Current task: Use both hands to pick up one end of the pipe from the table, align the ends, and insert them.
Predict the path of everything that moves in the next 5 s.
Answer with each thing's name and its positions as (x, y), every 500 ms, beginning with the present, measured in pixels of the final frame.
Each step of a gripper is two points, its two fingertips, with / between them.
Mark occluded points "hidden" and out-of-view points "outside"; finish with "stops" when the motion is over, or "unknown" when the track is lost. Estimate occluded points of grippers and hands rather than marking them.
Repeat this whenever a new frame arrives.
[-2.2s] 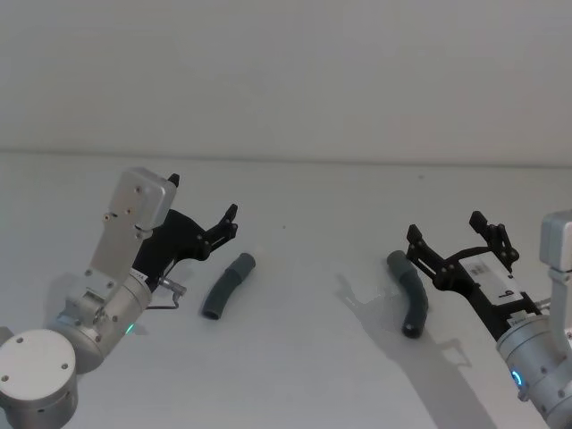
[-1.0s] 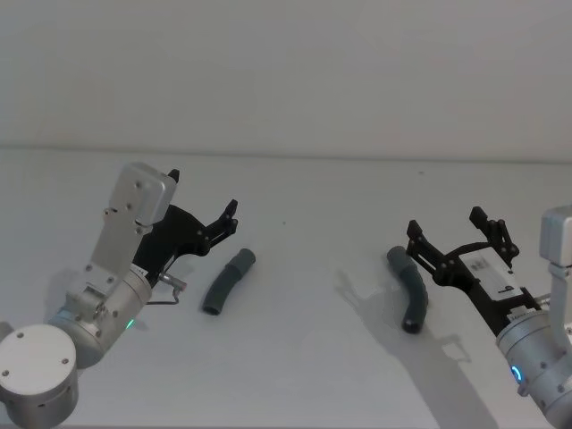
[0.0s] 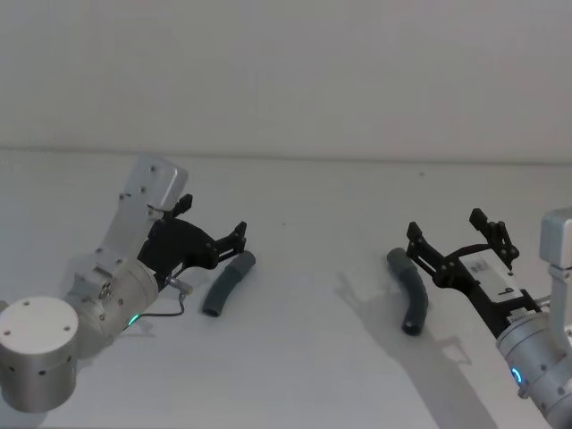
left gripper: (189, 196)/(243, 223) (196, 209)/(248, 237) (204, 223)/(253, 250) (210, 235)/(256, 262) (209, 240)/(255, 268) (212, 244)/(257, 272) (217, 248)/(257, 273) (225, 254)/(247, 268) stops
right gripper: (412, 223)/(476, 210) (412, 224)/(476, 211) (412, 225)/(476, 212) (412, 226)/(476, 213) (412, 226)/(476, 213) (412, 226)/(476, 213) (412, 226)/(476, 213) (412, 226)/(476, 213) (406, 229)/(469, 215) (399, 233)/(461, 217) (397, 243)/(459, 227)

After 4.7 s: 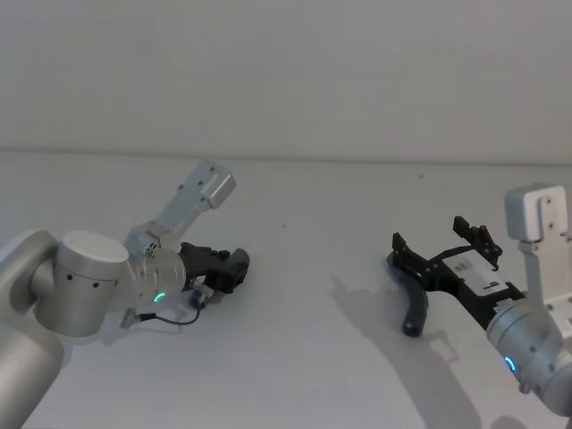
gray pipe with white connector: (222, 276) (222, 274) (222, 273) (222, 273) (222, 276) (222, 276) (222, 276) (222, 276) (222, 276) (223, 274) (228, 252)
gray pipe with open socket: (414, 291) (414, 289) (414, 287) (414, 288) (414, 291) (414, 291) (413, 291) (412, 292) (409, 293) (407, 290) (410, 271)
left gripper: (227, 256)/(244, 267) (227, 253)/(244, 265) (227, 252)/(244, 264) (227, 253)/(244, 264) (227, 256)/(244, 267) (227, 256)/(244, 267) (227, 256)/(244, 267) (227, 256)/(244, 267) (227, 256)/(244, 267) (228, 253)/(245, 265) (233, 230)/(251, 242)
right gripper: (396, 234)/(458, 218) (398, 249)/(460, 234) (397, 265)/(458, 248) (388, 277)/(447, 259) (377, 280)/(434, 268) (371, 282)/(428, 271) (374, 286)/(429, 275) (382, 288)/(424, 279) (391, 290)/(418, 282) (396, 286)/(416, 280) (399, 266)/(420, 259)

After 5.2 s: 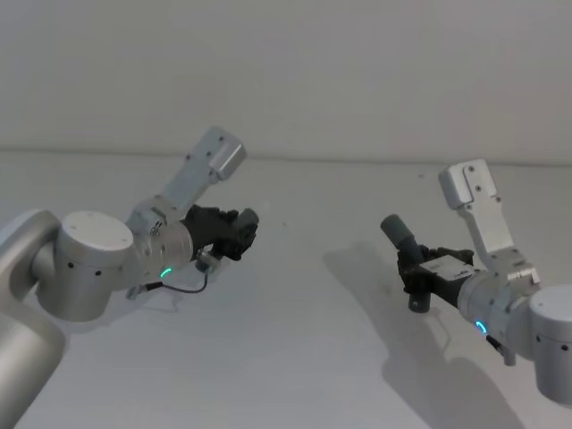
gray pipe with white connector: (231, 239) (237, 241) (241, 244) (242, 249) (243, 256) (251, 267) (260, 278) (267, 287) (268, 287) stops
gray pipe with open socket: (412, 259) (414, 255) (413, 255) (406, 280) (403, 311) (400, 317) (397, 324) (395, 328) (393, 323) (391, 314) (390, 307)
left gripper: (236, 214)/(255, 228) (244, 219)/(261, 235) (252, 224)/(267, 242) (257, 229)/(269, 250) (261, 237)/(270, 261) (271, 249)/(278, 274) (281, 261)/(286, 286) (289, 270)/(294, 297) (292, 270)/(295, 297) stops
right gripper: (400, 255)/(422, 248) (400, 252)/(419, 240) (400, 256)/(415, 238) (396, 285)/(405, 263) (394, 318)/(400, 293) (390, 325)/(396, 300) (387, 332)/(392, 306) (384, 337)/(388, 311) (382, 332)/(387, 307) (381, 323)/(386, 298) (379, 316)/(385, 291)

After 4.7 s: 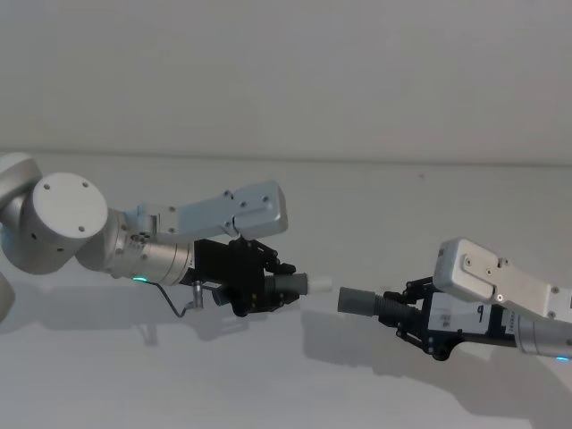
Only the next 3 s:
gray pipe with open socket: (391, 310) (389, 305) (388, 301) (385, 299) (380, 295) (376, 293) (373, 293)
right gripper: (380, 319)/(385, 294) (378, 314)/(384, 289) (377, 310)/(383, 285) (374, 307)/(380, 283) (368, 304)/(373, 279) (363, 302)/(369, 277) (361, 301)/(367, 276)

